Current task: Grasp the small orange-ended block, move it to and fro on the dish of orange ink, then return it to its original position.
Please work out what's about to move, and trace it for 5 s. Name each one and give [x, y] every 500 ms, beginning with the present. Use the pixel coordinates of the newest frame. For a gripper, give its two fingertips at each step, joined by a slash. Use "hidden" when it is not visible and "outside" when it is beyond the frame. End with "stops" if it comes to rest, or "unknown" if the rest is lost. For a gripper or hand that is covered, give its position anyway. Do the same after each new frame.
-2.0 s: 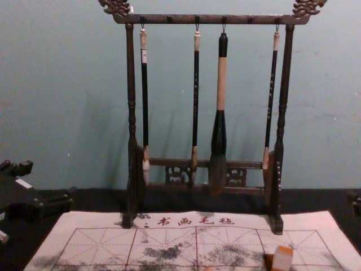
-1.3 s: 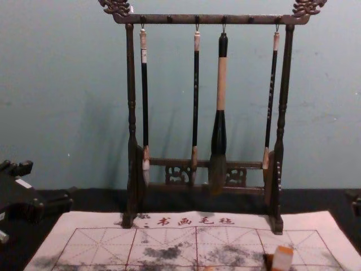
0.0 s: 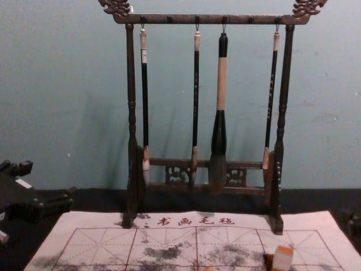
small orange-ended block: [280, 269] [280, 269] [280, 269] [280, 269] [280, 269] [280, 269] [280, 269] [280, 269] [282, 268] [284, 262] [287, 238]
robot's right gripper: [345, 211]/outside [326, 265]/[356, 225] outside/[316, 226] [267, 262]/[289, 219] outside/[281, 231] outside/[278, 235] outside/[278, 234] [263, 270]/[275, 239] [269, 259]/[273, 249] [270, 252]/[273, 247] [275, 230]/[277, 225]

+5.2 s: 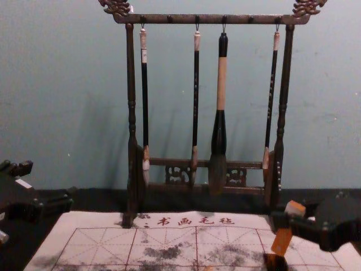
small orange-ended block: [288, 228] [260, 214] [218, 228] [202, 252] [200, 259] [199, 264] [202, 266] [212, 267] [216, 269] [203, 270] [195, 270]
robot's right gripper: [277, 216]/[280, 212] [249, 196]/[253, 193] [207, 215]/[211, 211] [190, 238]/[194, 234] [189, 249]/[193, 245] [188, 254]/[192, 249] [191, 254]/[195, 249] [201, 257]/[205, 252] [210, 264]/[214, 260] outside/[198, 267] [179, 266]/[183, 261]

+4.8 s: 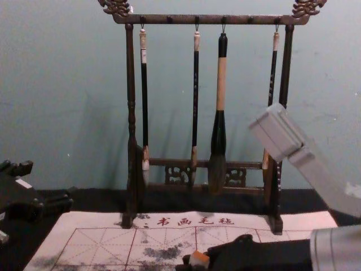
small orange-ended block: [196, 270] [195, 268] [213, 266] [209, 268] [203, 270] [196, 269] [207, 265] [201, 267] [195, 269] [195, 270] [203, 268]
robot's right gripper: [183, 270]/[187, 265] [183, 260]/[187, 255] [201, 255]/[205, 251] [205, 267]/[208, 262] outside/[191, 269] [181, 260]/[185, 255] [201, 257]/[205, 252] outside/[207, 266] outside/[188, 266] [179, 262]/[183, 257] [192, 256]/[196, 251]

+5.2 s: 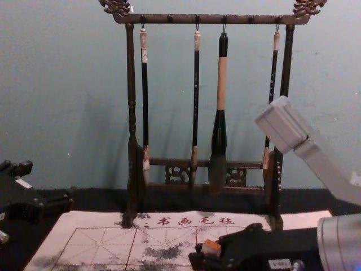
small orange-ended block: [206, 267] [214, 248] [252, 218] [273, 222] [288, 234] [293, 239] [290, 241] [287, 247] [284, 255] [281, 262] [281, 263]
robot's right gripper: [195, 257]/[199, 252] [200, 241]/[204, 236] [242, 202]/[246, 199] [275, 198]/[280, 195] [285, 219]/[290, 217] [284, 225]/[289, 223] [281, 225]/[286, 223] [279, 232]/[284, 229] [276, 242]/[281, 239] [274, 249]/[279, 247] [273, 250]/[278, 248]

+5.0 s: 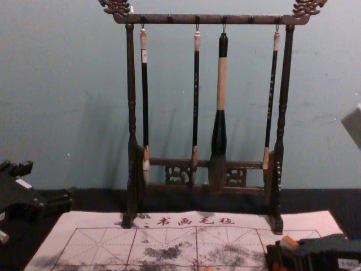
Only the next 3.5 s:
robot's right gripper: [273, 250]/[278, 248] [264, 253]/[283, 244] [255, 256]/[292, 240] [269, 194]/[311, 174] [312, 208]/[359, 186] [312, 205]/[359, 183] stops

